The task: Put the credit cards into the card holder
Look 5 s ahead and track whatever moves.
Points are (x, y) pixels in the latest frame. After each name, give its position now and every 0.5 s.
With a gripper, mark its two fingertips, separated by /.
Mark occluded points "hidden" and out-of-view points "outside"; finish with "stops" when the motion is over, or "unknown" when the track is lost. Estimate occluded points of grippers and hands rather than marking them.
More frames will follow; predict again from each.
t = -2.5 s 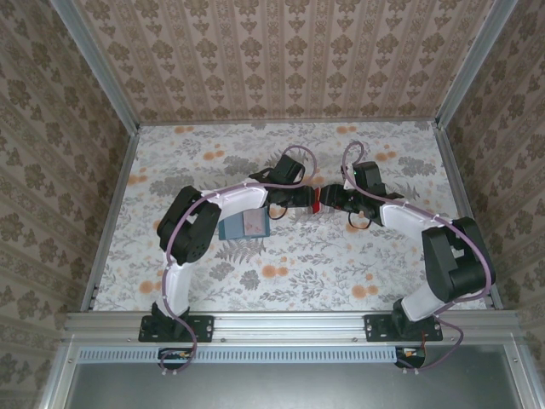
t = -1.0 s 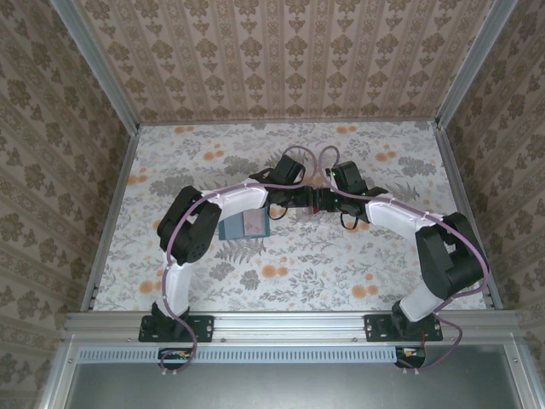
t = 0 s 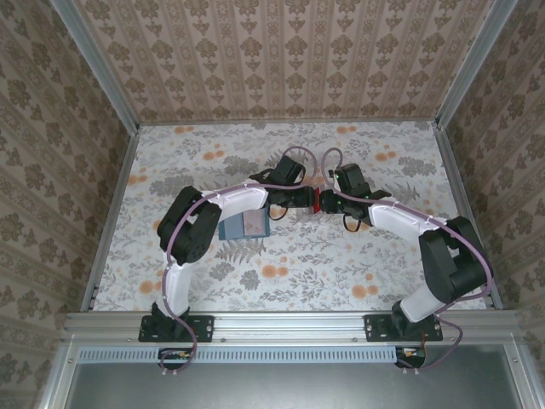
black credit card: hidden hidden hidden (329, 195) (332, 190) (330, 188) (321, 187) (302, 197) (283, 208) (270, 213) (258, 219)
robot's left gripper: (298, 201)/(311, 201) (299, 201)/(311, 201) (298, 201)/(311, 201) (299, 201)/(311, 201) (297, 203)/(310, 203) (293, 198)/(306, 198) (267, 197)/(280, 196) (229, 203)/(241, 199) (214, 219)/(228, 215) (218, 229)/(231, 224) (219, 229)/(230, 225)
robot's right gripper: (322, 201)/(329, 200) (320, 199)/(328, 199) (323, 199)/(328, 199) (328, 197)/(330, 197) (334, 193)/(336, 193) (334, 191)/(336, 191) (325, 190)/(326, 190) (302, 198)/(303, 198) (286, 209)/(288, 209) (272, 222)/(274, 222) (258, 220)/(260, 220)

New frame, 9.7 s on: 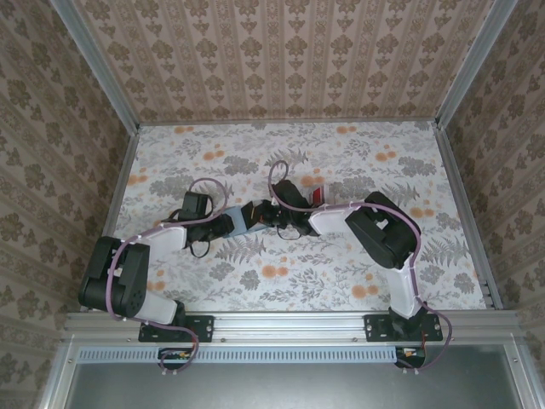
robot's right gripper: (252, 216)/(253, 217) (254, 219)/(255, 219) (251, 213)/(252, 214) (252, 215)/(253, 215) (254, 213)/(255, 214) (251, 213)/(252, 214) (250, 216)/(251, 217) (251, 217)/(252, 217) (248, 217)/(249, 217) (242, 220)/(245, 221) (243, 223)/(253, 223)

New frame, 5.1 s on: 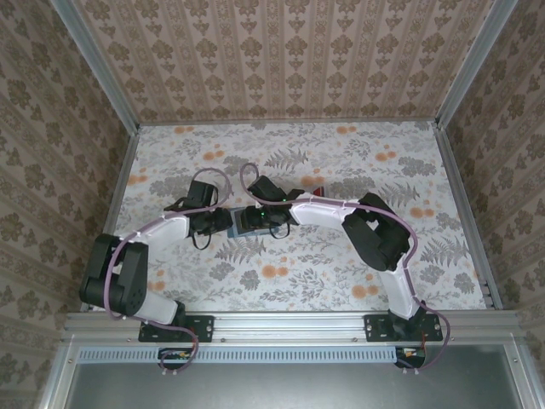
robot's left gripper: (219, 225)/(227, 222) (221, 229)/(226, 227) (222, 228)/(224, 228) (223, 227)/(224, 227) (218, 221)/(226, 218) (224, 217)/(225, 217) (238, 205)/(240, 205) (262, 209)/(264, 208) (260, 214)/(270, 212) (255, 200)/(271, 198) (225, 208)/(233, 206)
robot's right gripper: (245, 223)/(256, 222) (250, 217)/(253, 216) (247, 220)/(250, 220) (245, 224)/(248, 223) (269, 215)/(277, 215) (273, 220)/(282, 220) (266, 218)/(273, 219) (263, 217)/(271, 219) (276, 211)/(285, 213) (277, 209)/(285, 211) (273, 218)/(282, 219)

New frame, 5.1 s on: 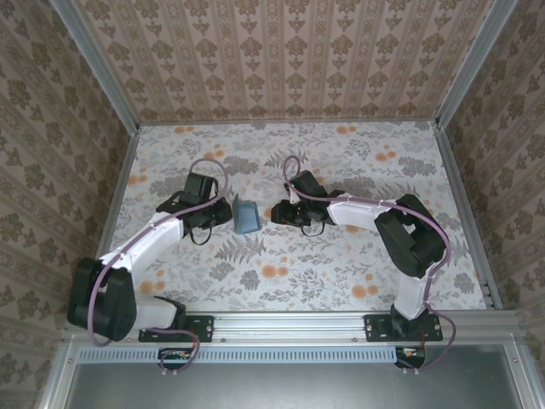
teal card holder: (246, 216) (248, 215) (252, 214) (255, 213) (254, 212) (254, 209) (258, 206) hidden (261, 227) (256, 230) (255, 226)
robot's left gripper: (225, 214)/(228, 213) (235, 213)/(236, 213) (244, 212)/(244, 212) (248, 213)/(248, 213) (247, 213)/(247, 213) (241, 212)/(242, 211) (211, 213)/(216, 210) (200, 222)/(205, 218) (205, 217)/(210, 213) (240, 197)/(245, 195) (241, 207)/(246, 206)
robot's right gripper: (272, 219)/(281, 220) (270, 220)/(279, 222) (258, 216)/(270, 219) (253, 219)/(268, 221) (251, 214)/(262, 219) (251, 215)/(254, 216) (270, 205)/(274, 202) (257, 227)/(260, 217) (267, 238)/(275, 223) (265, 252)/(270, 248) (265, 241)/(270, 240)

